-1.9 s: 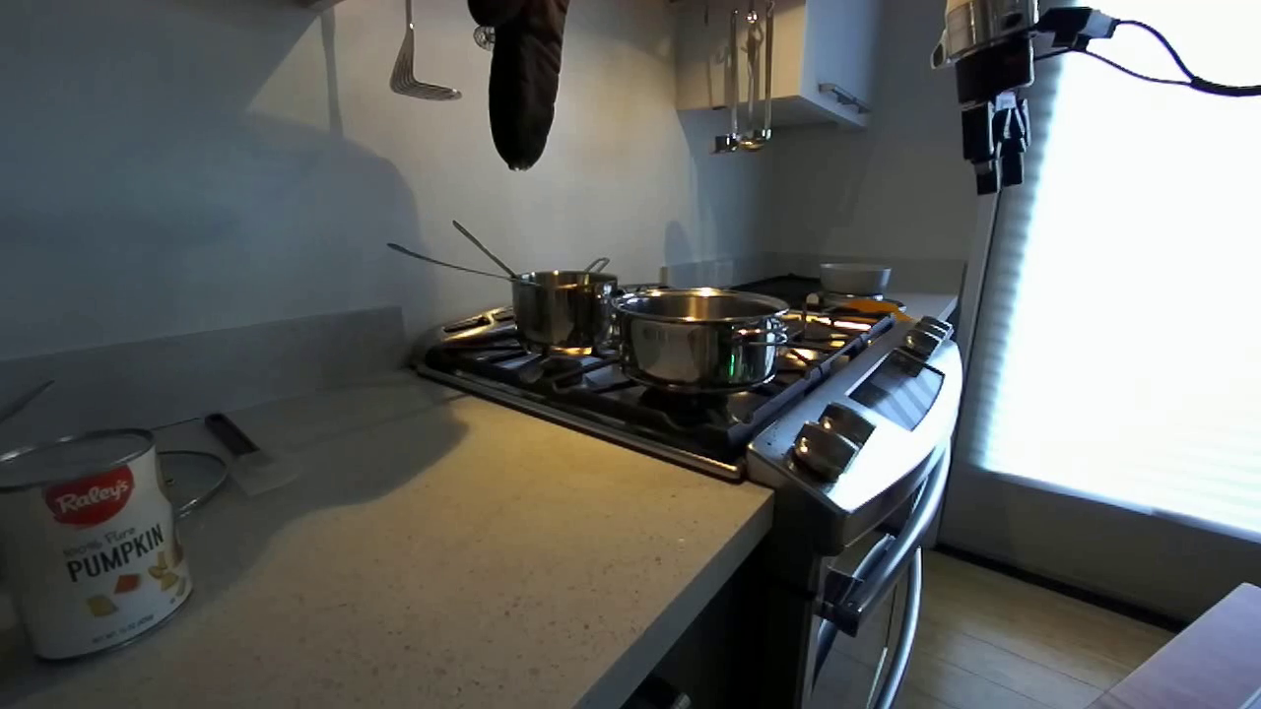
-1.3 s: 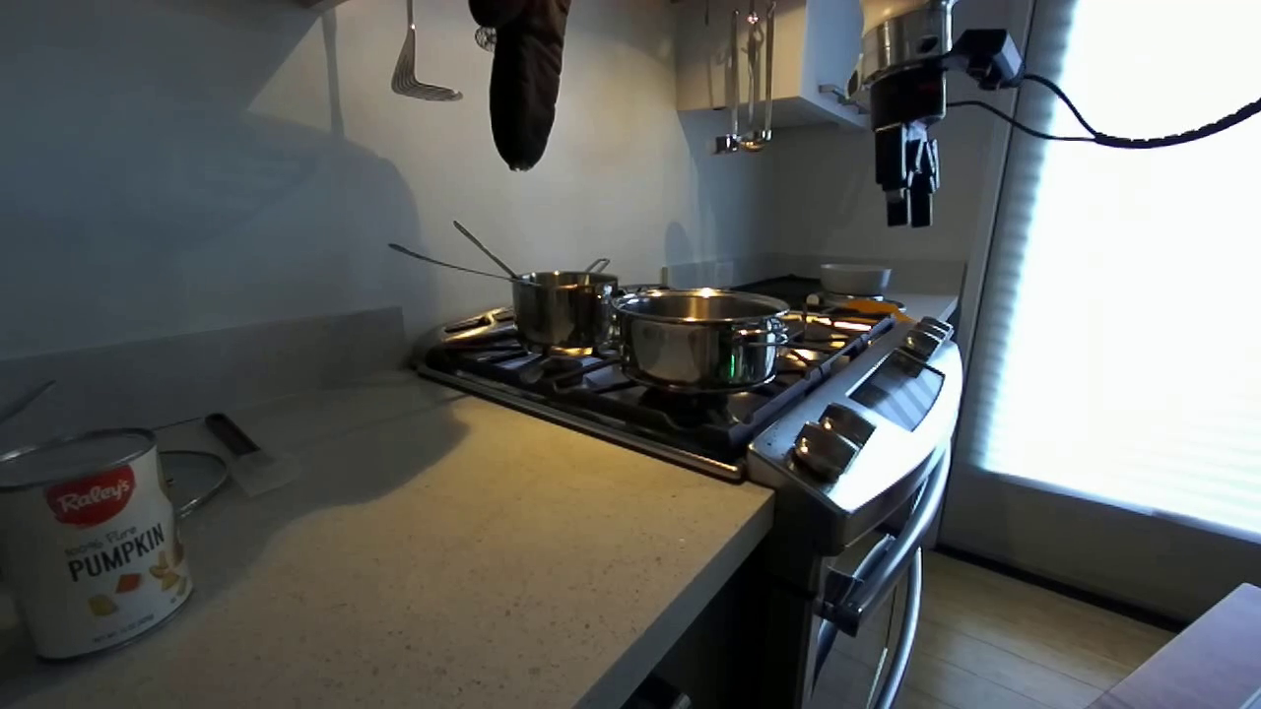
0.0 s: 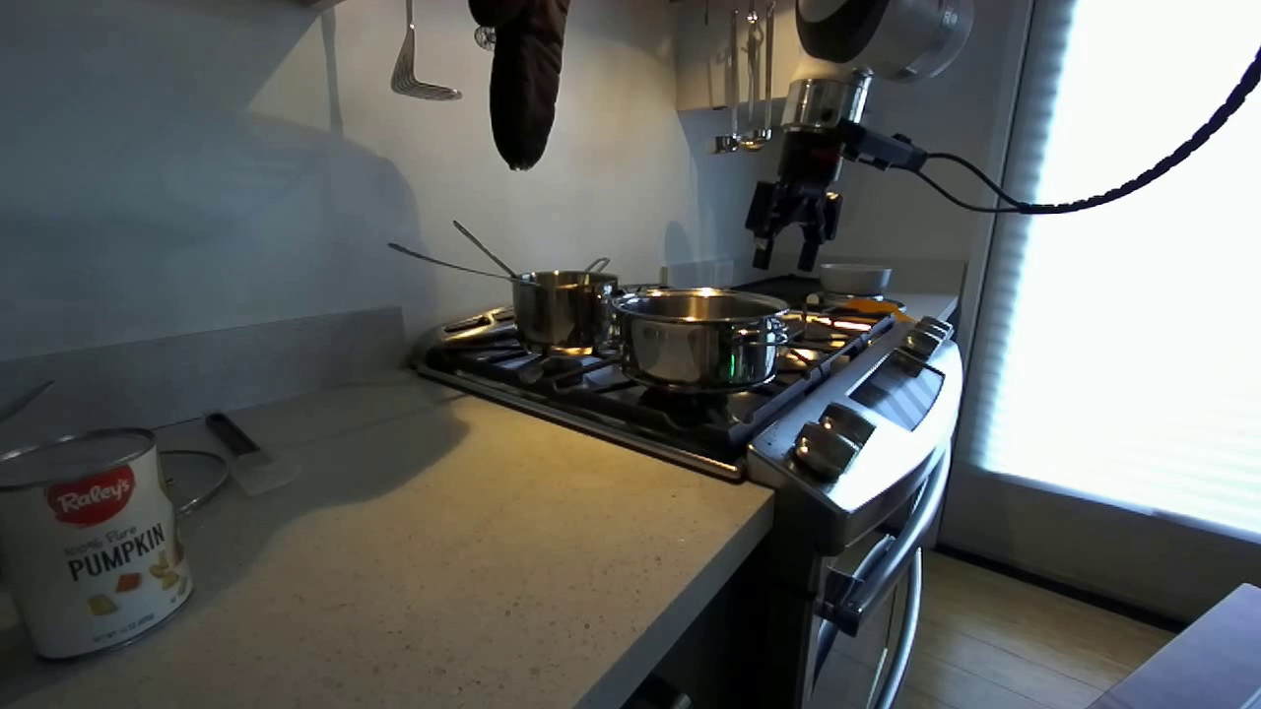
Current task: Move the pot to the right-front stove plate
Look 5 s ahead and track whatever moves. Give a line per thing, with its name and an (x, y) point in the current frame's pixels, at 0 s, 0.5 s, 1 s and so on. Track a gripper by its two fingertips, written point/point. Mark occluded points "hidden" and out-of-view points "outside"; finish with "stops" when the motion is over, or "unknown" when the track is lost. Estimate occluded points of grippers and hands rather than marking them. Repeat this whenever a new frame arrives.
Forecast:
wide steel pot: (699, 337) (699, 337) (699, 337) (699, 337) (699, 337) (697, 337) (695, 337) (690, 336) (686, 335) (693, 327) (716, 290)
gripper: (803, 272)/(762, 271) (789, 282)/(743, 282) (782, 302)/(734, 305) (773, 318)/(734, 321) (762, 325)/(743, 326) (758, 324)/(744, 324) (756, 323)/(745, 324) (755, 326)/(748, 326) (753, 327)/(749, 327) (761, 327)/(757, 327) (780, 301)/(776, 300)

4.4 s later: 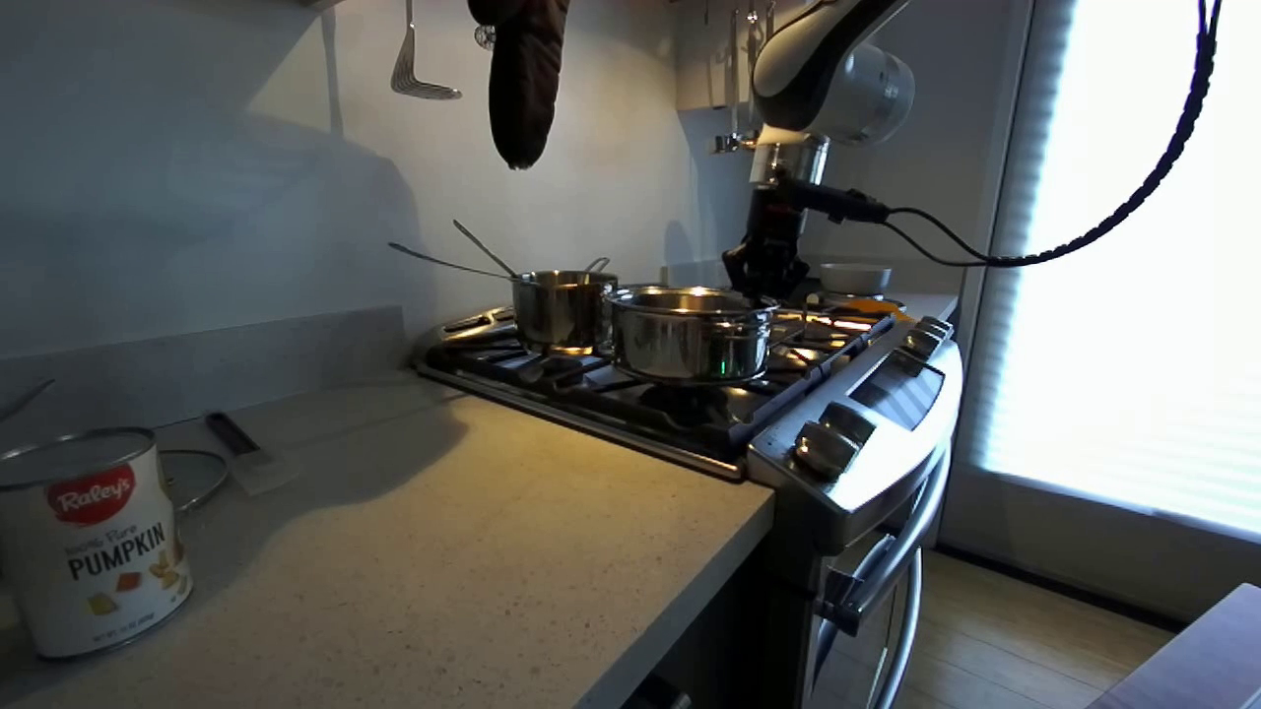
wide steel pot: (688, 333) (713, 301) (723, 243) (730, 205) (717, 230) (714, 241) (718, 254) (716, 274) (709, 281) stops
gripper: (756, 327)/(752, 327) (778, 310)/(774, 309) (787, 253)/(783, 251) (795, 217)/(790, 215) (774, 238)/(770, 237) (764, 246)/(760, 245) (767, 261)/(764, 260) (767, 272)/(763, 271) (755, 291)/(752, 290) (741, 283)/(738, 282) (733, 289)/(731, 287)

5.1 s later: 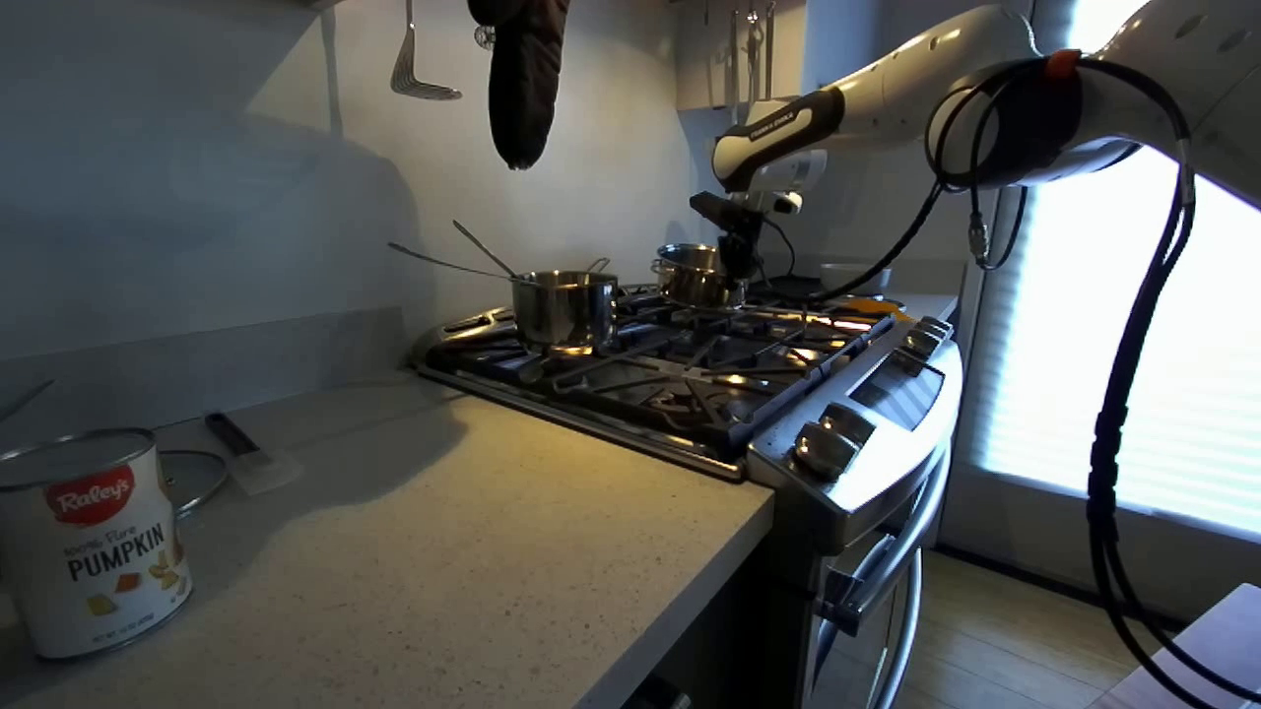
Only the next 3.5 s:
gripper: (733, 290)/(731, 289) (731, 284)/(728, 280) (737, 264)/(722, 247) (769, 247)/(738, 232) (831, 201)/(786, 193) (868, 203)/(819, 199) (920, 220)/(876, 225) (968, 227)/(940, 242)

